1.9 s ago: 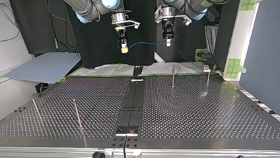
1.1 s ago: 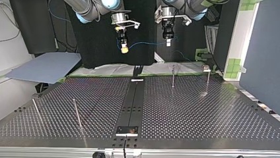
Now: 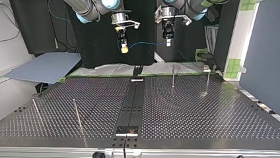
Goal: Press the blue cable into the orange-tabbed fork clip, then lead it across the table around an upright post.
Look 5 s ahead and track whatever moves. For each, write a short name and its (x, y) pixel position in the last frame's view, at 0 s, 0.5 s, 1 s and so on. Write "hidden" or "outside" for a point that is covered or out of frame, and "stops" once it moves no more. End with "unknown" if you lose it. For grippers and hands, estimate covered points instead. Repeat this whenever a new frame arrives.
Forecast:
blue cable: (165, 43) (165, 43) (165, 42) (165, 41) (165, 41) (165, 41) (164, 41) (164, 45) (166, 50) (166, 54) (166, 58)
robot's left gripper: (169, 46) (169, 46) (169, 45) (169, 44) (169, 44) (169, 44) (164, 41) (168, 47) (173, 52) (178, 53) (176, 51)
robot's right gripper: (125, 50) (125, 50) (126, 50) (128, 47) (128, 47) (128, 47) (123, 51) (124, 52) (125, 58) (129, 63) (127, 62)

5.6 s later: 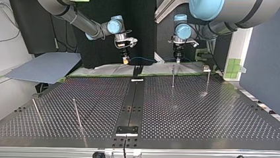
blue cable: (166, 62) (167, 62) (167, 62) (167, 62) (167, 63) (167, 65) (166, 66) stops
robot's left gripper: (179, 63) (182, 65) (181, 67) (181, 65) (182, 68) (182, 73) (183, 76) (184, 76) (186, 78) (189, 75) (184, 66)
robot's right gripper: (127, 61) (129, 63) (130, 62) (130, 61) (130, 62) (130, 63) (127, 68) (122, 72) stops

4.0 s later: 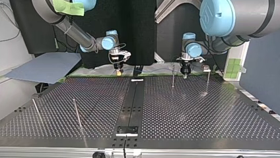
blue cable: (163, 69) (163, 68) (164, 67) (165, 67) (166, 67) (166, 67) (167, 67) (167, 67) (167, 67) (168, 67) (169, 67)
robot's left gripper: (186, 78) (189, 75) (184, 66) (181, 60) (179, 62) (178, 64) (176, 61) (177, 61) (177, 61) (174, 62) (166, 60)

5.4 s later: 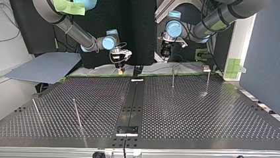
robot's left gripper: (165, 61) (164, 67) (162, 73) (163, 70) (162, 72) (163, 73) (163, 73) (164, 73) (164, 73) (163, 75) (165, 71)

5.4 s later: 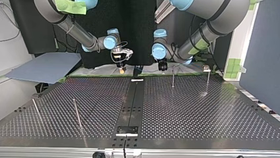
blue cable: (168, 67) (168, 67) (168, 68) (168, 68) (167, 68) (164, 70) (161, 72) (159, 75) (156, 78) (154, 82) (151, 88)
robot's left gripper: (164, 73) (163, 71) (162, 74) (162, 74) (161, 75) (154, 79) (151, 83) (150, 85) (150, 87) (148, 91) (143, 98)
robot's right gripper: (123, 71) (124, 70) (124, 70) (124, 70) (124, 70) (121, 78) (118, 85) (113, 92) (111, 95) (106, 100) (100, 103)

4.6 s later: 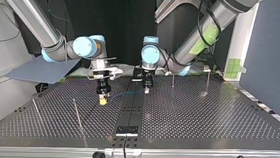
blue cable: (153, 84) (150, 89) (146, 93) (142, 99) (137, 106) (133, 113) (128, 115) (122, 111) (120, 112) (121, 110) (122, 106)
robot's left gripper: (147, 93) (142, 99) (138, 104) (133, 110) (133, 114) (130, 119) (129, 121) (118, 116) (116, 121) (116, 121) (115, 116)
robot's right gripper: (105, 101) (99, 104) (92, 107) (80, 111) (70, 113) (59, 114) (48, 114) (38, 113) (29, 107) (43, 100) (51, 97)

